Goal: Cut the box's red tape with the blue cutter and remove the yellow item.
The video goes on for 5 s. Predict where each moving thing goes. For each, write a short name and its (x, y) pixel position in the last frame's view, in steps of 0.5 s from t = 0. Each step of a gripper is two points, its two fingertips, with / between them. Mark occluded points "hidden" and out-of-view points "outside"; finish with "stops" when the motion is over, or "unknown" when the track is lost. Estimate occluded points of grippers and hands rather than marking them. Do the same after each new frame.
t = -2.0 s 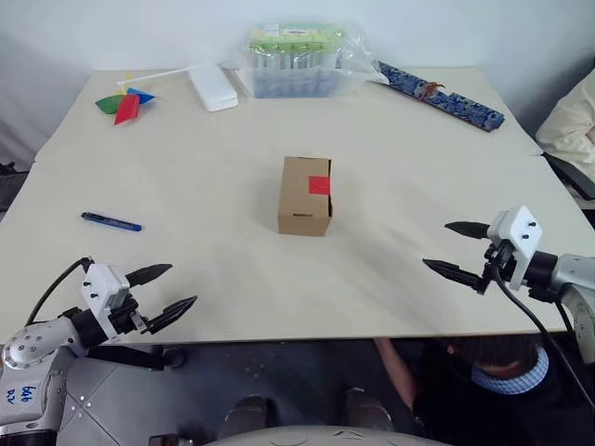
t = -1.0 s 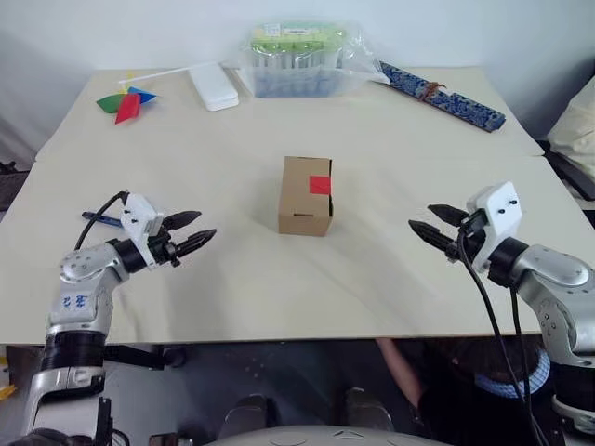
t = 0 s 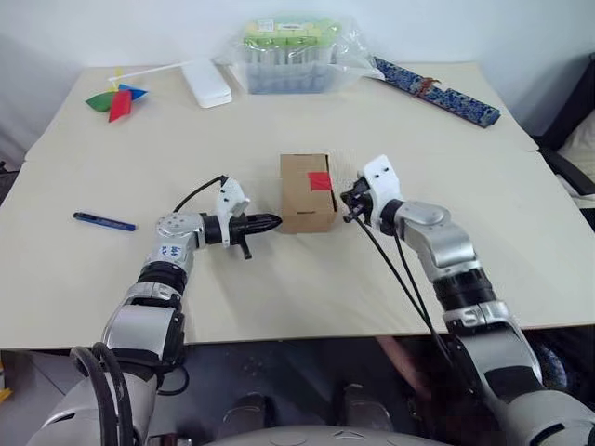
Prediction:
cardboard box with red tape: (308, 193) (309, 201) (309, 211) (309, 217) (313, 217) (320, 217) (320, 217) (326, 225) (330, 230) (335, 229) (340, 229)
left gripper: (281, 219)/(282, 222) (286, 227)/(286, 230) (284, 233)/(284, 236) (271, 228)/(271, 231) (265, 189)/(266, 192) (276, 195)/(277, 199) (277, 200)/(278, 203) (280, 217)/(280, 221) (281, 222)/(281, 225) (278, 214)/(278, 217) (267, 203)/(267, 205)
right gripper: (342, 193)/(341, 197) (337, 193)/(336, 197) (340, 199)/(339, 203) (358, 200)/(357, 203) (362, 241)/(360, 245) (351, 242)/(349, 246) (348, 240)/(347, 244) (356, 246)/(354, 249) (366, 250)/(364, 254) (386, 250)/(384, 254) (409, 249)/(407, 253)

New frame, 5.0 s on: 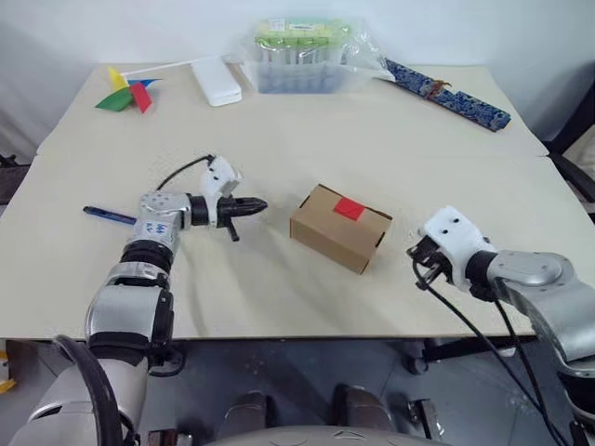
blue cutter: (113, 216) hidden hidden hidden (123, 213) (120, 214) hidden (133, 218) (131, 216) hidden hidden
left gripper: (267, 203)/(267, 205) (194, 173)/(219, 186) (116, 193)/(144, 198) (122, 217)/(148, 212) (125, 221)/(142, 208) (121, 222)/(137, 209) (113, 225)/(132, 214) (120, 231)/(141, 222) (112, 229)/(133, 221) (131, 209)/(154, 203) (160, 184)/(184, 181)
right gripper: (409, 249)/(407, 253) (424, 194)/(405, 227) (400, 171)/(386, 214) (374, 164)/(370, 209) (369, 169)/(365, 214) (369, 168)/(364, 213) (369, 165)/(362, 210) (371, 168)/(363, 214) (369, 170)/(363, 215) (368, 168)/(362, 213) (367, 165)/(361, 210)

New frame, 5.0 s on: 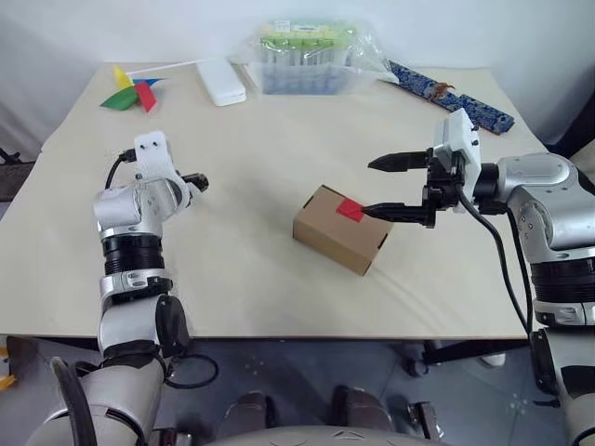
left gripper: (160, 184)/(184, 181) (165, 184)/(188, 178) (171, 184)/(192, 175) (167, 181)/(187, 170) (156, 190)/(175, 179) (153, 192)/(172, 181) (163, 188)/(182, 178) (155, 193)/(175, 186) (147, 199)/(167, 193) (167, 200)/(186, 190) (168, 198)/(183, 187)

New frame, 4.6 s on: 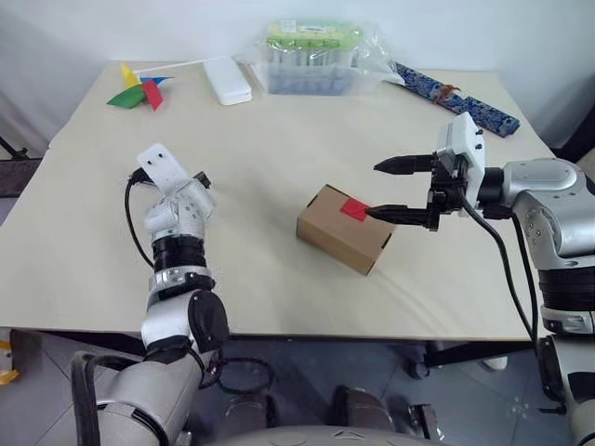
cardboard box with red tape: (346, 230) (342, 229) (338, 229) (335, 228) (332, 228) (338, 229) stops
blue cutter: hidden hidden (157, 192) (156, 197) hidden (198, 212) (247, 263) (260, 303) (266, 309) stops
left gripper: (169, 197)/(188, 186) (168, 199)/(182, 187) (166, 200)/(176, 188) (164, 203)/(169, 199) (167, 201)/(171, 199) (191, 218)/(194, 220) (228, 269)/(230, 276) (241, 297)/(238, 307) (248, 303)/(244, 312) stops
right gripper: (374, 167)/(364, 211) (373, 168)/(364, 212) (372, 169)/(363, 212) (374, 170)/(364, 213) (375, 167)/(364, 212) (373, 170)/(361, 215) (372, 183)/(358, 229) (337, 236)/(327, 289) (320, 261)/(311, 303) (312, 278)/(306, 310) (301, 295)/(294, 315)

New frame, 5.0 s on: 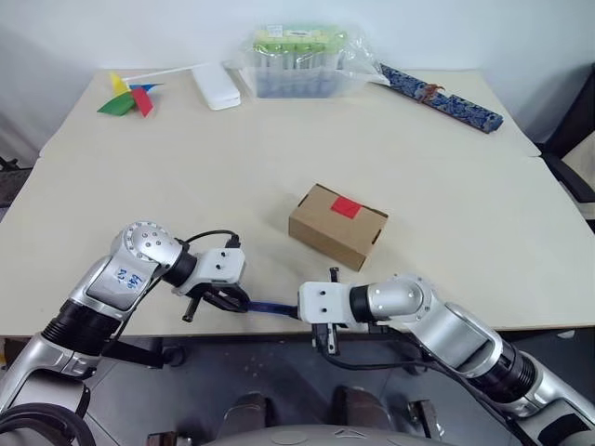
blue cutter: (271, 308) (271, 308) (271, 308) (280, 246) (292, 192) (296, 180) (296, 180) (297, 181) (304, 171) (340, 145) (366, 144)
left gripper: (250, 301)/(247, 310) (250, 301)/(247, 310) (250, 301)/(247, 310) (262, 245)/(263, 254) (275, 192)/(277, 202) (284, 179)/(286, 189) (289, 178)/(291, 189) (289, 179)/(291, 190) (258, 154)/(271, 187) (259, 150)/(275, 195) (288, 179)/(296, 207)
right gripper: (301, 295)/(294, 315) (283, 294)/(280, 307) (265, 294)/(267, 298) (319, 195)/(306, 220) (328, 164)/(316, 184) (312, 171)/(307, 180) (305, 172)/(303, 179) (305, 173)/(304, 178) (315, 162)/(314, 167) (354, 136)/(353, 142) (379, 137)/(379, 142)

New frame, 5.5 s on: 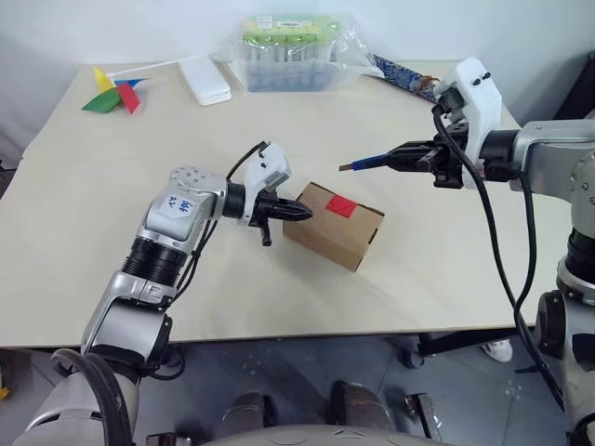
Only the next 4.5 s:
blue cutter: (374, 162) (357, 170) (350, 177) (353, 178) (353, 177) (349, 172) (348, 170) (350, 172) (353, 173) (355, 172)
right gripper: (386, 157)/(385, 162) (366, 166)/(366, 170) (356, 172)/(356, 177) (361, 174)/(361, 178) (361, 172)/(361, 177) (356, 167)/(356, 172) (355, 166)/(355, 170) (357, 168)/(357, 172) (361, 168)/(361, 173) (363, 168)/(363, 172)

